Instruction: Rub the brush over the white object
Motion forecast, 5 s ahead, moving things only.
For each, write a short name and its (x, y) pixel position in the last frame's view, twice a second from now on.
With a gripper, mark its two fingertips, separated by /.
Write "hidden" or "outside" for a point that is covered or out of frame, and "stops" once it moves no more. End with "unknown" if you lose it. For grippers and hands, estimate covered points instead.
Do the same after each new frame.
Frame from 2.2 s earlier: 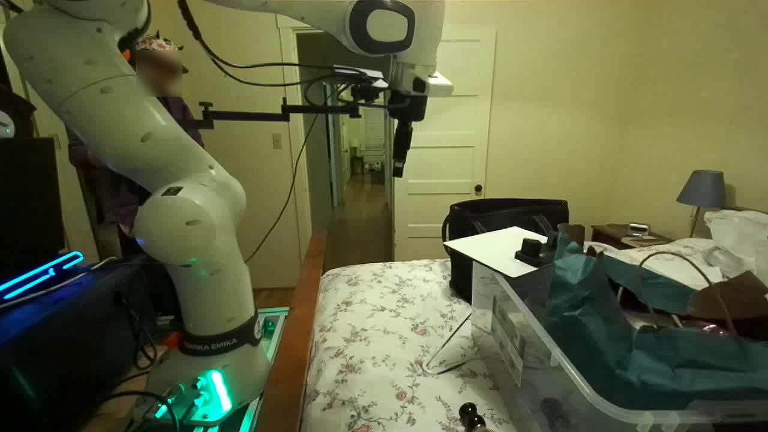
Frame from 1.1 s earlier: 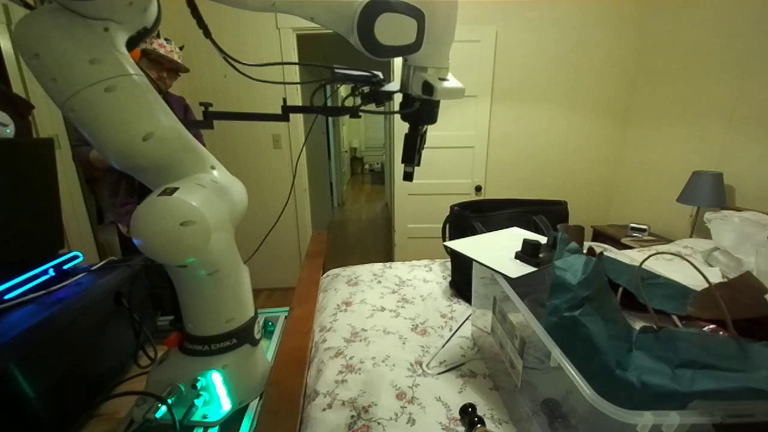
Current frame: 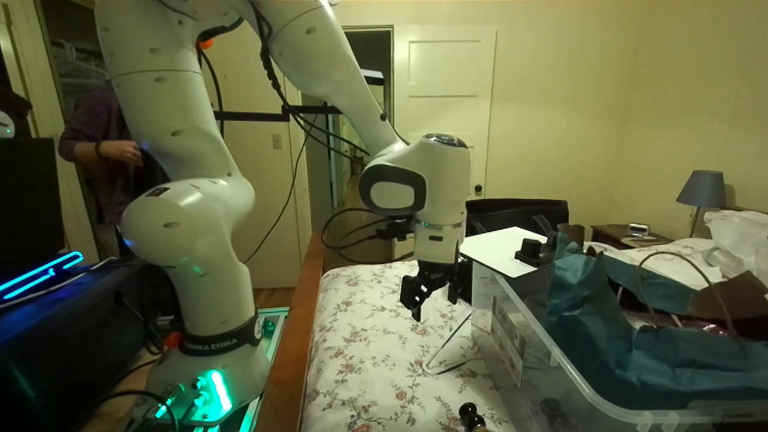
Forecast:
gripper: (417, 318)/(450, 303) (421, 323)/(457, 310) (421, 353)/(462, 345) (436, 373)/(478, 367) (440, 393)/(482, 386) (452, 410)/(488, 404) (459, 426)/(487, 422) (463, 425)/(484, 422) (463, 419)/(481, 418) stops

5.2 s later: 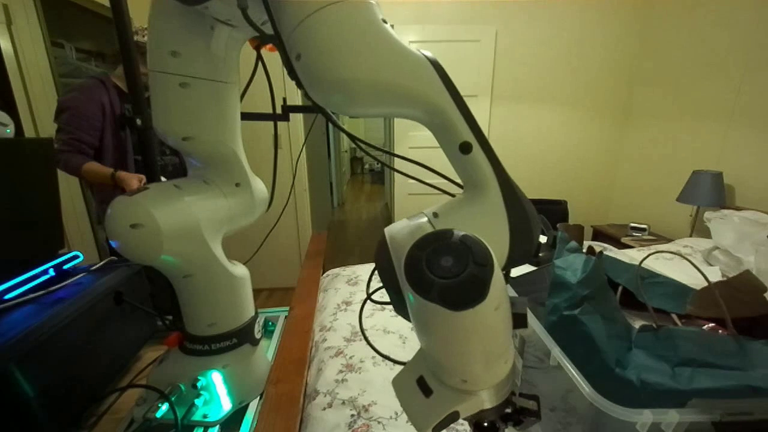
gripper: (469, 422)/(494, 427) outside outside outside outside outside outside outside outside outside outside

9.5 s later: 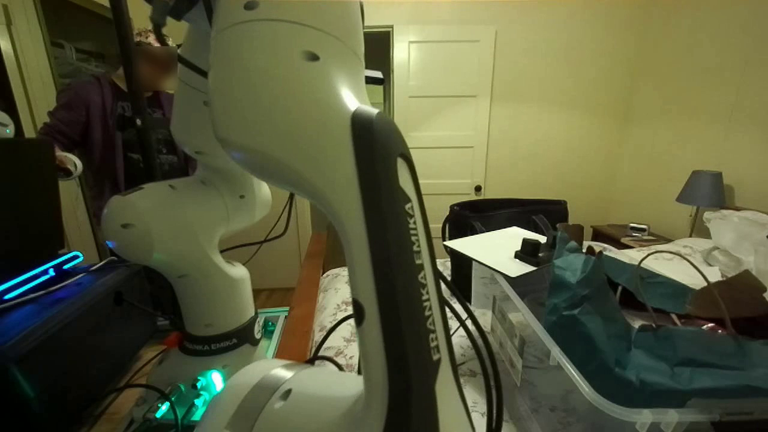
makeup brush with black handle: hidden hidden hidden hidden hidden hidden hidden hidden (455, 402) (461, 416) (478, 421)
gripper: outside outside outside outside outside outside outside outside (439, 409)/(459, 402) (450, 392)/(468, 382) (422, 415)/(466, 396)

